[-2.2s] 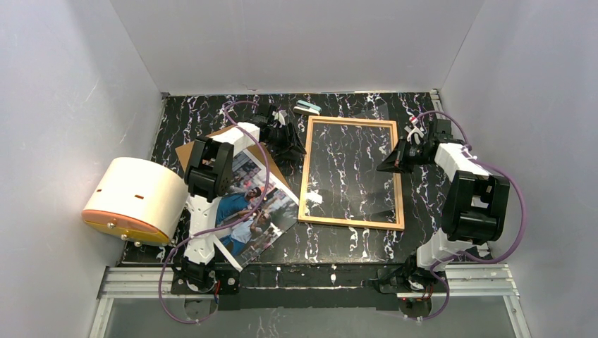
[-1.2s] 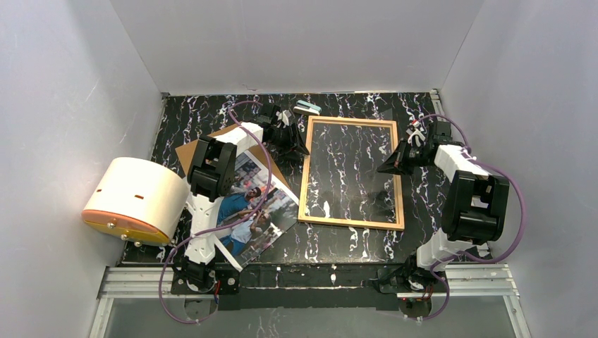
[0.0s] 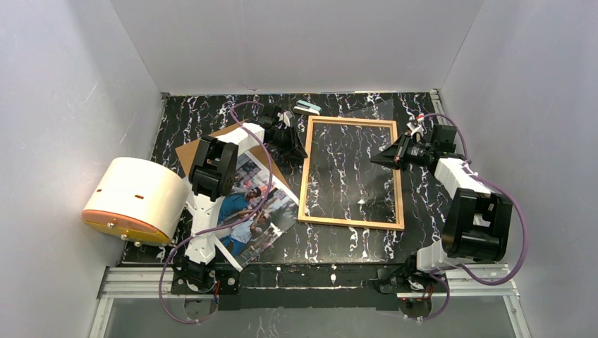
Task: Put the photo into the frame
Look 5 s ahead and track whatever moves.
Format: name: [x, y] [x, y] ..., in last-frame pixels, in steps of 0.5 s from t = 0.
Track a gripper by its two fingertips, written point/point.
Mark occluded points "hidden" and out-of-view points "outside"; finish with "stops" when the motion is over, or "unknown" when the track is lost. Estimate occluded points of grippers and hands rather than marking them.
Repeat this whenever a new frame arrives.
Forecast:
robot's left gripper: [304, 158]/[307, 156] [305, 158]/[307, 156] [305, 158]/[307, 156] [305, 157]/[307, 156] [302, 156]/[305, 155] [271, 150]/[275, 147] [280, 151]/[287, 146] [294, 156]/[303, 149] [302, 156]/[309, 151] stops
robot's right gripper: [371, 158]/[371, 158] [369, 158]/[369, 158] [364, 153]/[364, 153] [365, 150]/[365, 150] [354, 141]/[354, 141] [345, 141]/[345, 141] [362, 161]/[362, 161] [372, 166]/[372, 166] [372, 171]/[372, 171] stops

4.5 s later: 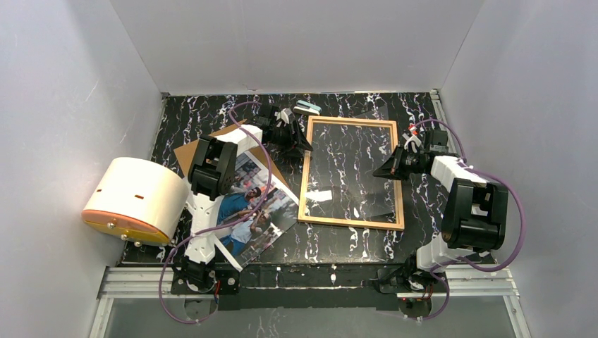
wooden picture frame: [352, 171] [352, 171] [352, 171] [351, 171] [350, 172] [341, 173] [332, 172] [321, 172] stops
clear plastic sheet: [349, 165] [350, 166] [350, 167] [350, 169] [350, 170] [341, 173] [332, 172] [321, 172] [318, 171] [317, 167] [316, 162]
robot's left gripper: [304, 156]/[312, 150] [305, 155]/[314, 150] [306, 155]/[313, 150] [306, 156]/[311, 153] [306, 154]/[309, 154] [295, 159]/[298, 158] [289, 153]/[291, 152] [275, 158]/[277, 157] [272, 157]/[277, 155] [266, 157]/[274, 153] [265, 156]/[271, 153]
robot's right gripper: [375, 173]/[375, 173] [376, 173]/[376, 173] [372, 169]/[376, 172] [372, 167]/[377, 173] [373, 170]/[377, 174] [366, 173]/[367, 176] [358, 169]/[359, 171] [340, 173]/[342, 177] [341, 167]/[343, 169] [342, 158]/[342, 158] [339, 148]/[339, 148]

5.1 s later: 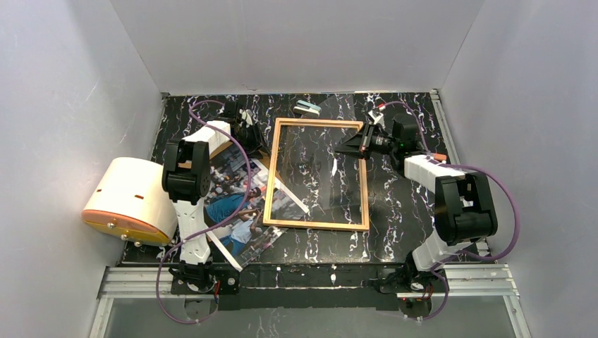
clear plastic sheet: [316, 161] [313, 157] [311, 160] [314, 165] [316, 169] [318, 171] [318, 172] [317, 173] [316, 172] [315, 170] [314, 167]
robot's right gripper: [335, 148]/[335, 148] [329, 143]/[329, 143] [327, 150]/[327, 150] [334, 161]/[334, 161] [339, 166]/[339, 166] [342, 167]/[342, 167] [340, 166]/[340, 166] [338, 161]/[342, 167] [339, 164]/[339, 165] [337, 161]/[337, 161] [336, 150]/[336, 150]

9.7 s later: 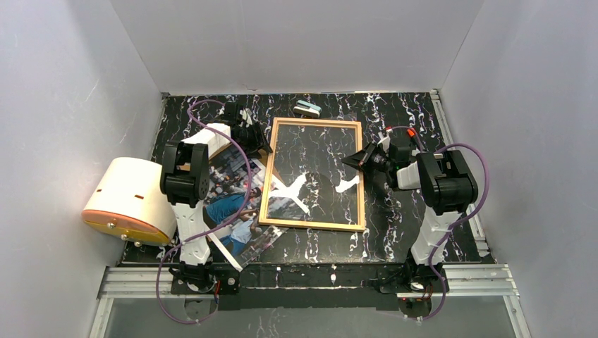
robot's right gripper: [343, 160]/[343, 160] [341, 160]/[342, 162] [339, 166]/[340, 167] [340, 170]/[340, 170] [338, 171]/[338, 172] [337, 172]/[338, 172] [338, 172]/[338, 173] [337, 169]/[339, 171] [338, 162]/[341, 166] [338, 163]/[342, 169] [334, 176]/[338, 183]

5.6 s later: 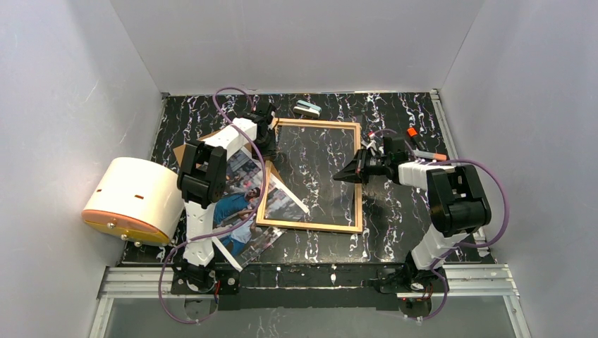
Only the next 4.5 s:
clear plastic sheet: [315, 171] [313, 166] [311, 161] [307, 161] [305, 160] [308, 167] stops
robot's right gripper: [334, 177]/[334, 177] [334, 163]/[334, 163] [328, 158]/[328, 158] [325, 162]/[325, 162] [321, 161]/[321, 161] [326, 168]/[332, 172] [329, 162]/[335, 168] [334, 162]/[337, 165] [334, 167]/[334, 167] [334, 162]/[334, 162]

